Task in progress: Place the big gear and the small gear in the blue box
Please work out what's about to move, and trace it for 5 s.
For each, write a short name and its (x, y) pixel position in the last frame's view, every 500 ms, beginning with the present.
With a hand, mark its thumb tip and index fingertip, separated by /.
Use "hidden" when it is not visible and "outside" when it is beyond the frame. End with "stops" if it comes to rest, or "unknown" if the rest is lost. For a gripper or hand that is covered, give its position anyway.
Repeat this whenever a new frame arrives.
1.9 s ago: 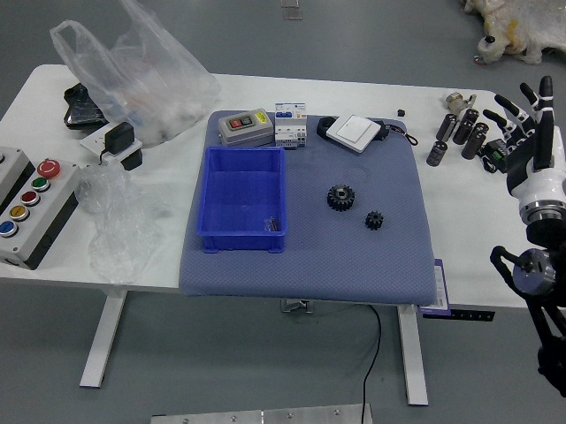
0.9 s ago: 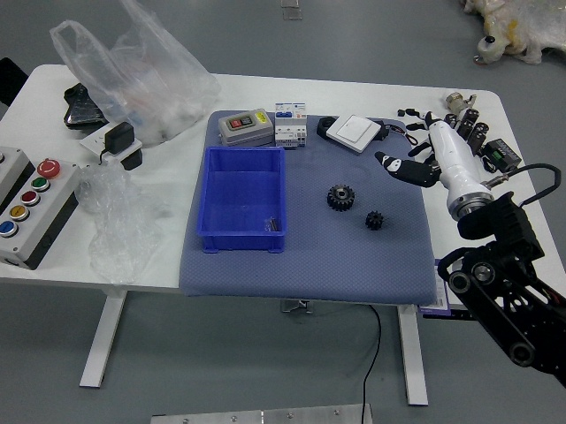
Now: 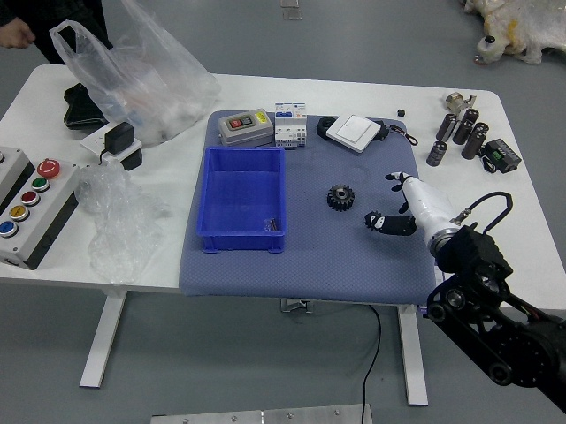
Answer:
small black gear: (374, 220) (374, 220) (374, 220) (373, 220) (370, 218) (369, 212) (338, 163) (252, 170) (249, 197) (247, 184) (246, 179)
white and black robot hand: (368, 220)/(386, 177) (362, 228)/(379, 189) (362, 235)/(373, 209) (370, 231)/(371, 212) (367, 228)/(368, 210) (366, 222)/(367, 204) (337, 175)/(336, 154) (256, 184)/(246, 160) (256, 208)/(241, 185) (252, 203)/(240, 156) (296, 184)/(295, 129)
human hand on the left: (34, 37)/(28, 44) (230, 30)/(225, 39) (276, 34)/(274, 45) (249, 40)/(242, 37) outside (241, 55)/(234, 51) (255, 63)/(247, 60) (245, 43)/(239, 41) (189, 9)/(191, 13) (197, 9)/(201, 19) (217, 30)/(215, 32)
human hand on the right: outside outside outside (418, 69)/(424, 73) (376, 85)/(378, 91) outside outside outside (232, 8)/(241, 13) (212, 10)/(217, 21) (309, 49)/(317, 54)

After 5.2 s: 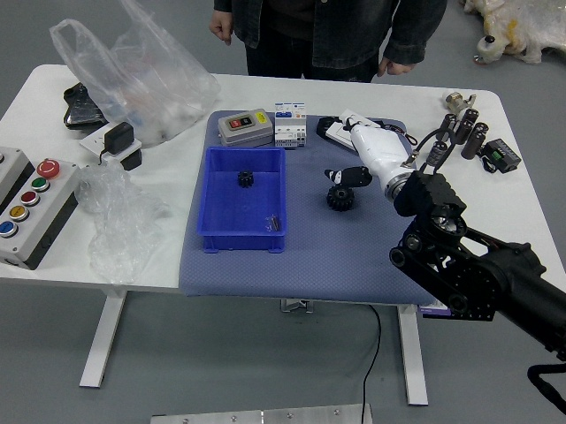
big black gear: (341, 197) (341, 197) (341, 198) (342, 197) (336, 167) (285, 144) (256, 173) (259, 198) (254, 215) (251, 222) (252, 222)
white and black robot hand: (326, 172)/(333, 119) (323, 201)/(339, 150) (323, 217)/(338, 174) (337, 209)/(341, 184) (330, 180)/(333, 153) (281, 162)/(280, 127) (256, 191)/(250, 155) (260, 214)/(252, 181) (258, 217)/(247, 171) (263, 144)/(266, 90) (349, 72)/(365, 34)
human hand on the right: (379, 74)/(390, 73) outside (355, 69)/(363, 74) (302, 31)/(307, 37) (249, 22)/(255, 27) outside outside outside outside outside outside

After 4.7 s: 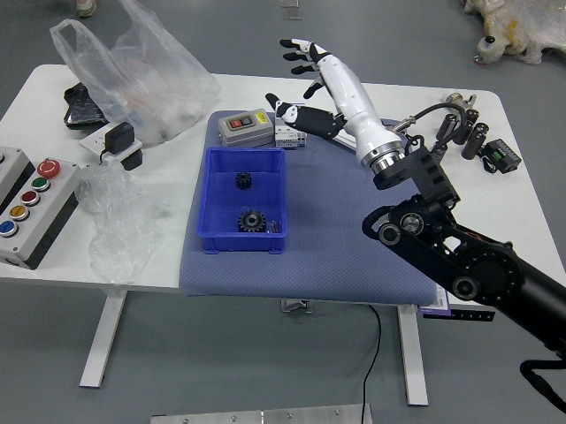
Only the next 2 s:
white and black robot hand: (268, 96)/(281, 42) (403, 56)/(420, 28) (537, 88)/(530, 89) (564, 92)/(553, 98) (559, 95)/(544, 101)

